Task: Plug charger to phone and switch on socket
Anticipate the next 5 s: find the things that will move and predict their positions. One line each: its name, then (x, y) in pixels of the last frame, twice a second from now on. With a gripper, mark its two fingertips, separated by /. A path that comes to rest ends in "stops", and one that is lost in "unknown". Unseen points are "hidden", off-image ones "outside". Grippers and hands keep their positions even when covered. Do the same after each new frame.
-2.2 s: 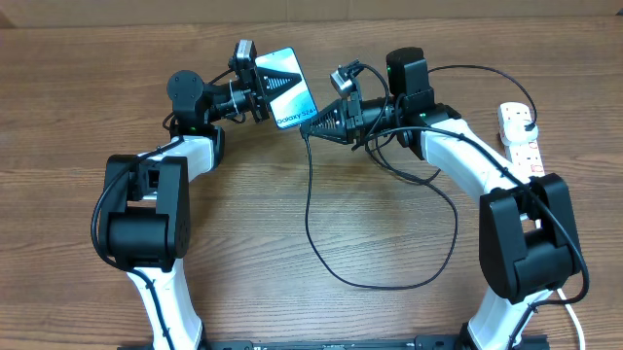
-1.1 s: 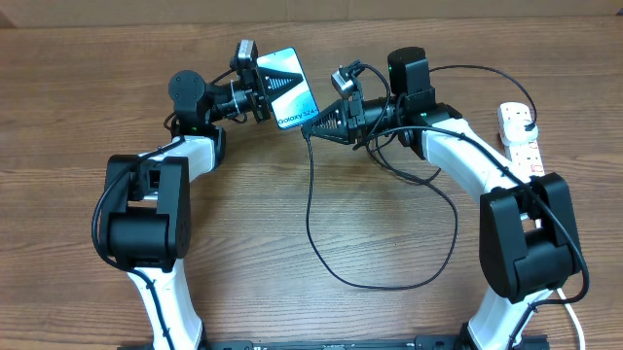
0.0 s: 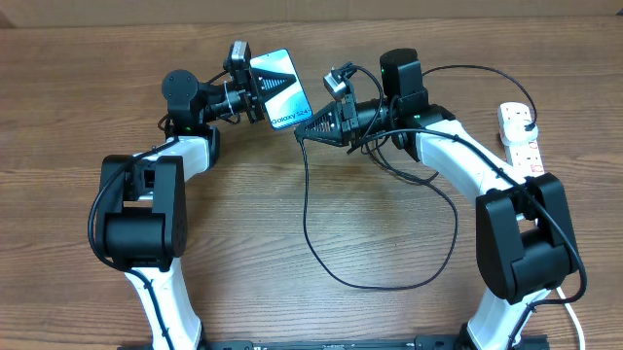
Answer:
blue-screen Galaxy smartphone: (281, 89) (281, 89) (280, 88) (280, 88) (280, 87) (280, 87) (280, 87) (280, 87) (282, 86) (283, 89) (268, 93)
robot's left gripper: (295, 81)/(294, 81) (295, 81)/(294, 80) (294, 81)/(294, 80) (294, 80)/(294, 80) (294, 80)/(294, 79) (294, 79)/(294, 79) (294, 80)/(294, 79) (294, 79)/(294, 78) (296, 78)/(296, 77) (298, 81)/(298, 81) (318, 112)/(318, 111)
robot's right gripper: (299, 132)/(299, 132) (299, 128)/(299, 128) (292, 133)/(292, 133) (293, 130)/(293, 130) (296, 128)/(296, 128) (296, 127)/(296, 127) (296, 127)/(296, 127) (298, 123)/(298, 123) (298, 123)/(298, 123) (300, 125)/(300, 125) (309, 118)/(309, 118)

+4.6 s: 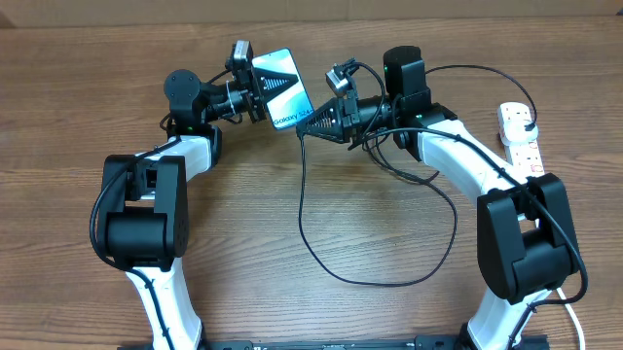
blue-screen Galaxy smartphone: (283, 89) (264, 94) (246, 96) (246, 96) (247, 98) (247, 98) (247, 98) (247, 98) (245, 98) (259, 95) (262, 94)
black charger cable plug: (300, 129) (312, 128) (319, 144) (321, 168) (312, 178) (312, 178) (312, 178) (307, 185) (290, 176) (281, 161) (276, 150)
robot's left gripper: (299, 83)/(299, 82) (306, 107)/(306, 106) (261, 89)/(261, 89) (261, 90)/(261, 89) (261, 91)/(261, 91) (261, 92)/(261, 91) (261, 92)/(261, 91) (261, 92)/(261, 92) (257, 92)/(257, 91) (274, 87)/(274, 86) (275, 85)/(275, 84)
robot's right gripper: (301, 126)/(301, 126) (313, 122)/(313, 122) (320, 145)/(320, 145) (320, 166)/(326, 166) (319, 169)/(337, 169) (303, 182)/(321, 179) (312, 181)/(321, 179) (307, 190)/(307, 190) (293, 178)/(293, 178) (283, 165)/(283, 165) (280, 156)/(280, 156)

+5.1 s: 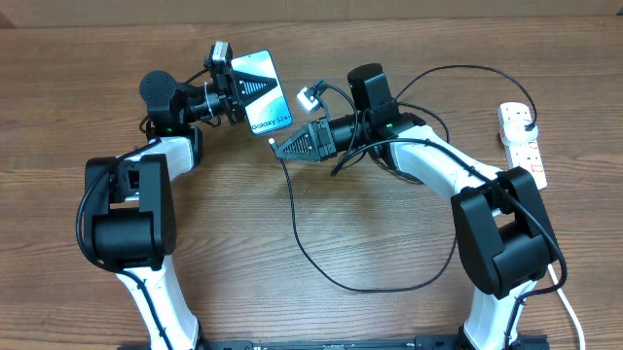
black charger cable plug: (275, 148) (282, 139) (282, 139) (282, 140) (282, 140) (282, 138) (281, 136) stops
robot's right gripper: (278, 153)/(278, 153) (285, 143)/(285, 143) (285, 143)/(285, 143) (285, 144)/(285, 144) (285, 145)/(285, 145) (284, 142)/(284, 142) (284, 141)/(284, 141) (284, 143)/(284, 143) (284, 141)/(284, 141) stops

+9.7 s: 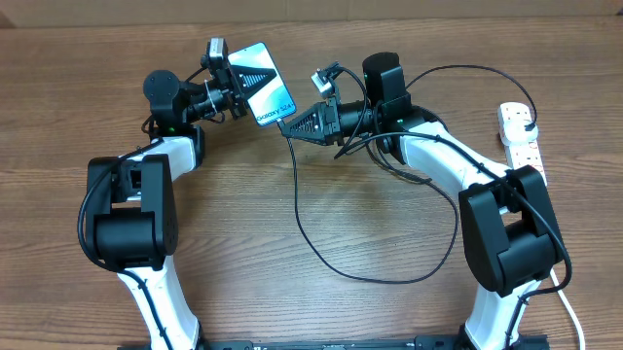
blue-screen Galaxy smartphone: (262, 85) (264, 85) (266, 86) (267, 95) (261, 103) (291, 133) (292, 155) (286, 159) (286, 164) stops
black charger cable plug: (282, 127) (283, 128) (283, 129) (281, 137) (271, 146) (299, 172) (302, 191) (297, 198) (297, 202) stops
robot's left gripper: (275, 76)/(275, 75) (279, 77)/(279, 76) (280, 78)/(280, 77) (298, 95)/(298, 94) (275, 97)/(275, 96) (306, 127)/(306, 126) (294, 152)/(297, 149) (284, 161)/(292, 151) (278, 166)/(290, 152) (256, 175)/(284, 149) (237, 178)/(271, 156)
robot's right gripper: (285, 129)/(285, 129) (285, 130)/(285, 130) (286, 130)/(286, 130) (285, 123)/(291, 128) (300, 114)/(304, 115) (308, 126)/(316, 130) (322, 130)/(333, 134) (323, 136)/(335, 140) (324, 141)/(336, 145) (346, 137)/(365, 143) (432, 124)/(461, 139)

